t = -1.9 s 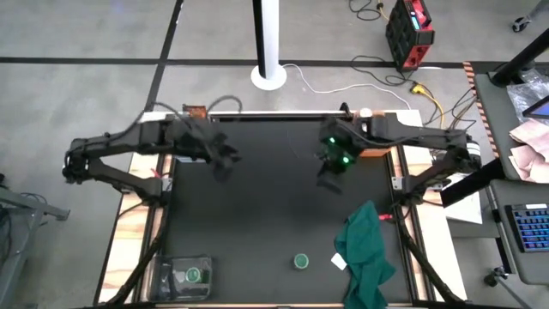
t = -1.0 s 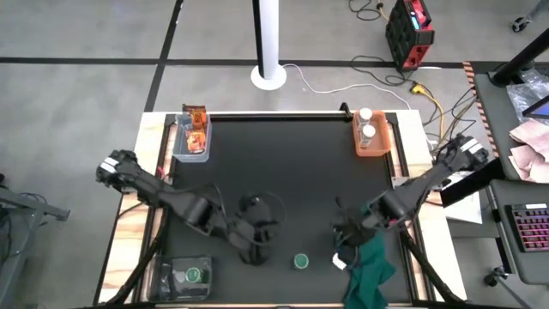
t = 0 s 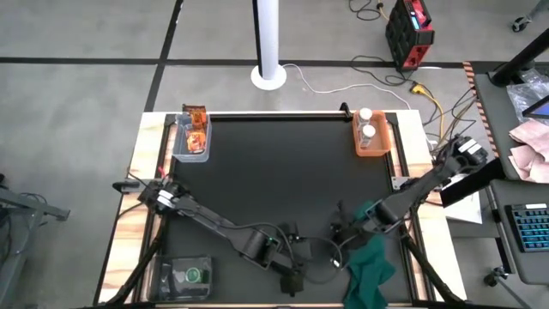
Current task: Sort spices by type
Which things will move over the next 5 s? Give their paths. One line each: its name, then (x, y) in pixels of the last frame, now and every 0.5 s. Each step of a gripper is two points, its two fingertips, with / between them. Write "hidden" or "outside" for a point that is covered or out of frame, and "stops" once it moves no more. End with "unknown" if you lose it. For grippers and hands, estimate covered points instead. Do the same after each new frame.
robot's left gripper: (303, 246)/(305, 269) (303, 253)/(305, 276) (304, 255)/(305, 267) (297, 234)/(301, 247) (221, 246)/(228, 257) (168, 277)/(173, 290) (161, 266)/(167, 277) (172, 263)/(174, 276) (177, 268)/(178, 281) (179, 267)/(179, 281) (173, 265)/(174, 283)
robot's right gripper: (325, 247)/(326, 247) (329, 236)/(330, 236) (329, 237)/(329, 236) (329, 234)/(329, 234) (326, 231)/(326, 231) (323, 230)/(323, 230) (323, 228)/(323, 228) (323, 229)/(323, 229) (321, 226)/(321, 226) (320, 224)/(320, 224) (319, 221)/(319, 221)

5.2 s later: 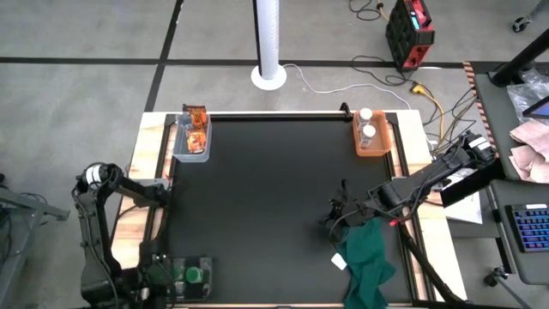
robot's left gripper: (170, 263)/(171, 281) (194, 252)/(197, 270) (232, 195)/(238, 207) (302, 196)/(304, 206) (308, 181)/(308, 185) (254, 166)/(254, 166) (226, 168)/(226, 168) (222, 171)/(222, 171) (218, 164)/(218, 164) (206, 164)/(206, 164) (215, 170)/(215, 170)
robot's right gripper: (319, 221)/(319, 221) (318, 221)/(318, 221) (309, 218)/(309, 218) (303, 199)/(303, 199) (305, 175)/(305, 175) (317, 145)/(317, 145) (335, 146)/(335, 145) (349, 151)/(349, 151) (354, 147)/(354, 147) (358, 154)/(358, 154) (351, 158)/(351, 157)

